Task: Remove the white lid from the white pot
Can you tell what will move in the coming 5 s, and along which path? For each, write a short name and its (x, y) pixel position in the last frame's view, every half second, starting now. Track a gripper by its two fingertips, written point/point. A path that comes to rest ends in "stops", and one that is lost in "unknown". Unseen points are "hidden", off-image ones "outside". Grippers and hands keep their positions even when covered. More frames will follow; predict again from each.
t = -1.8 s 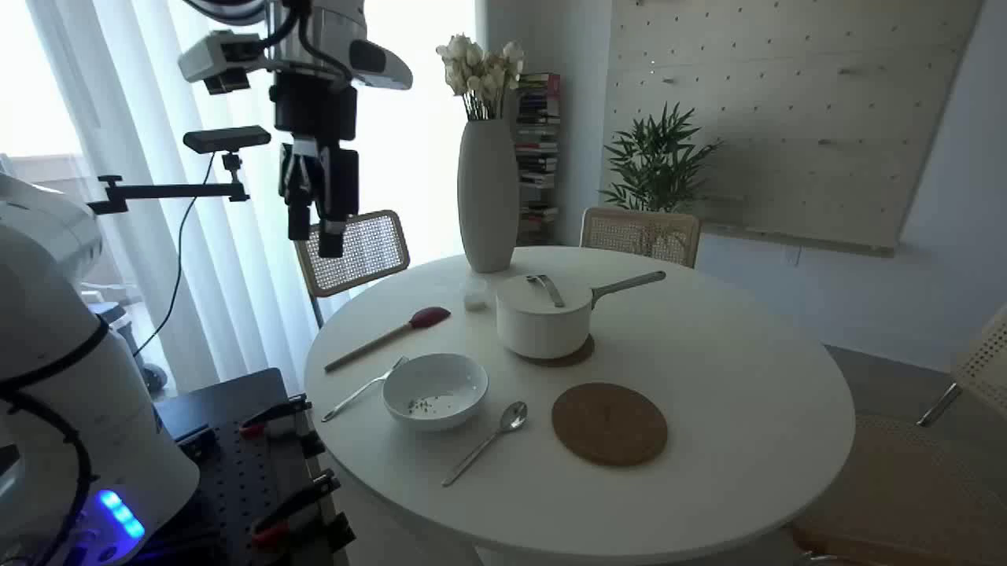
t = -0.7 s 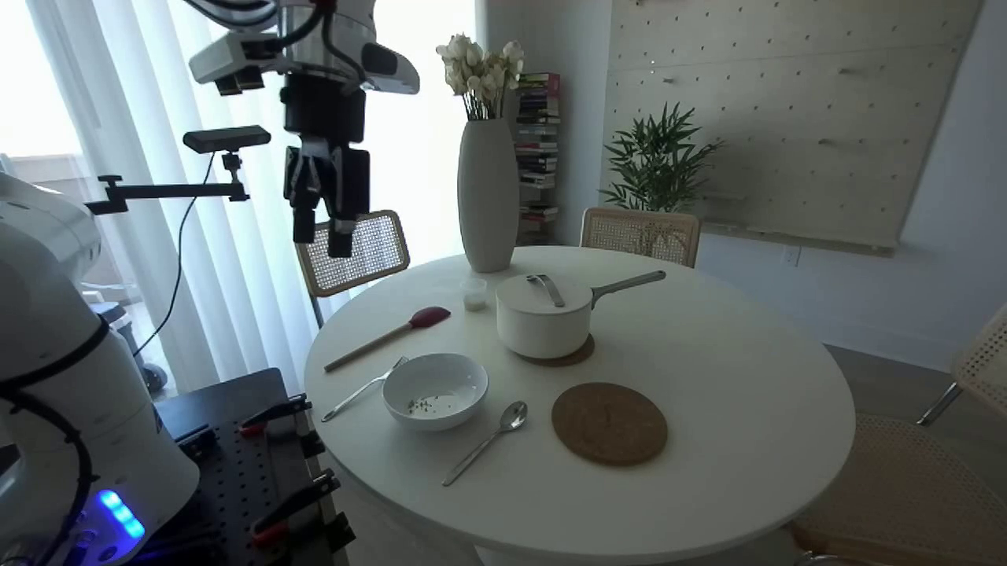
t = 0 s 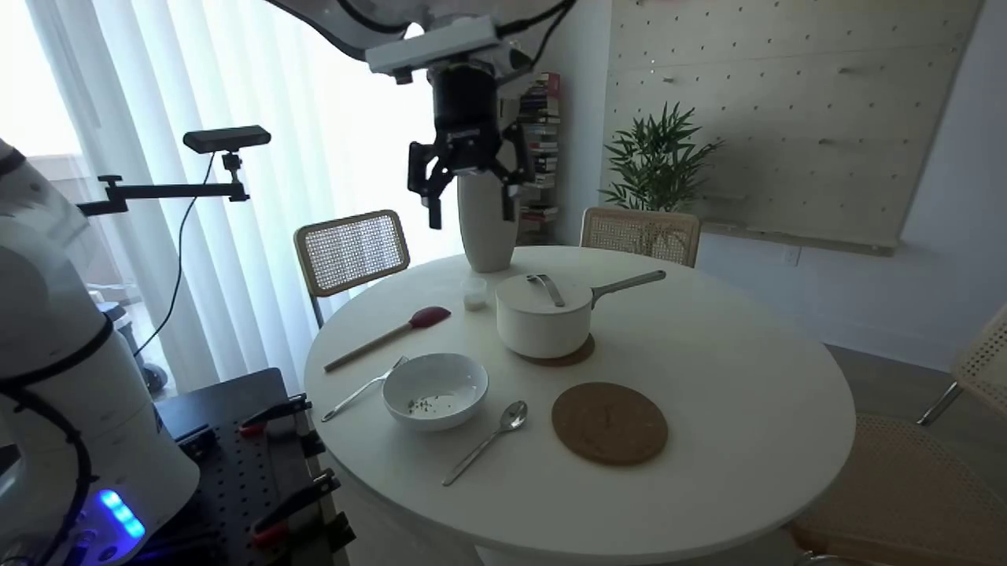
gripper: (511, 222)/(443, 229) (624, 210)/(564, 224) (624, 210)/(580, 222) (601, 224)/(562, 232) (586, 243)/(547, 249) (568, 258)/(531, 262) (559, 272)/(523, 276) (558, 279)/(522, 284) (555, 287)/(527, 292) (553, 290)/(544, 292) (553, 290)/(544, 292)

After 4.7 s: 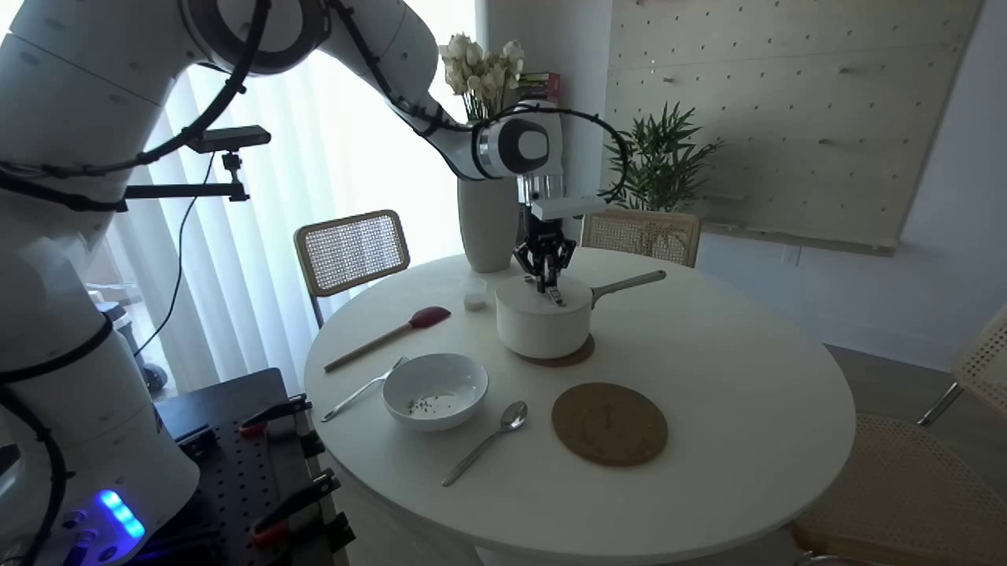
white pot lid with metal handle: (544, 292) (553, 291) (562, 289) (572, 297) (582, 310) (594, 322) (602, 340) (600, 358) (591, 369) (590, 371) (588, 379)
gripper: (553, 290)/(544, 292) (554, 289)/(545, 291) (570, 284)/(560, 287) (580, 292)/(569, 294) (591, 306)/(579, 308) (603, 316)/(590, 317) (613, 332)/(598, 333) (607, 359)/(591, 358) (599, 367)/(584, 366) stops

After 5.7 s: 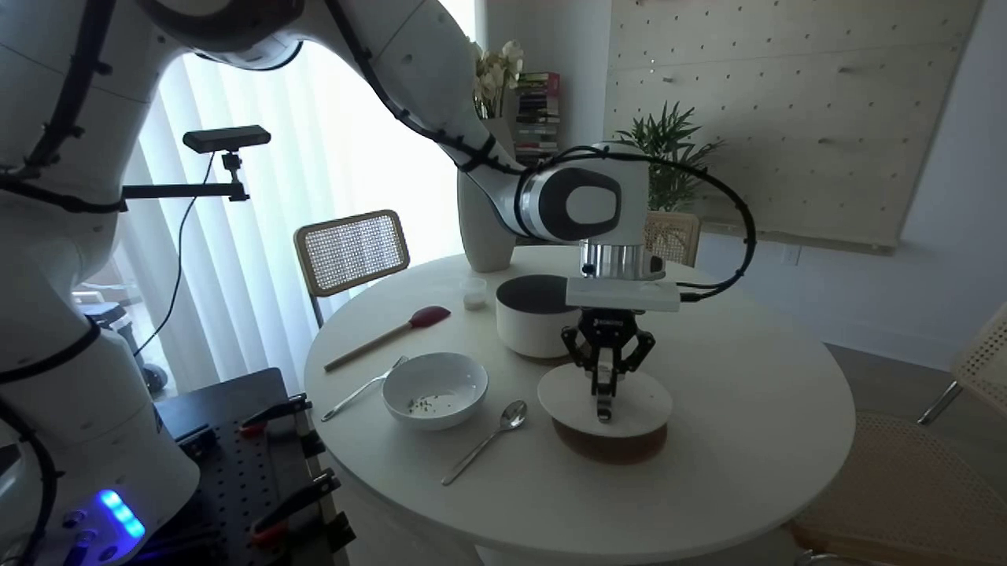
white pot lid with metal handle: (604, 399) (606, 400) (604, 403) (604, 410) (604, 417) stops
gripper: (612, 395)/(597, 394) (614, 394)/(599, 393) (613, 398)/(598, 397) (612, 408)/(597, 406) (612, 414)/(597, 412) (612, 418)/(597, 416) (619, 417)/(592, 413) (640, 406)/(584, 400) (647, 386)/(590, 382) (622, 350)/(567, 351) (569, 327)/(516, 335)

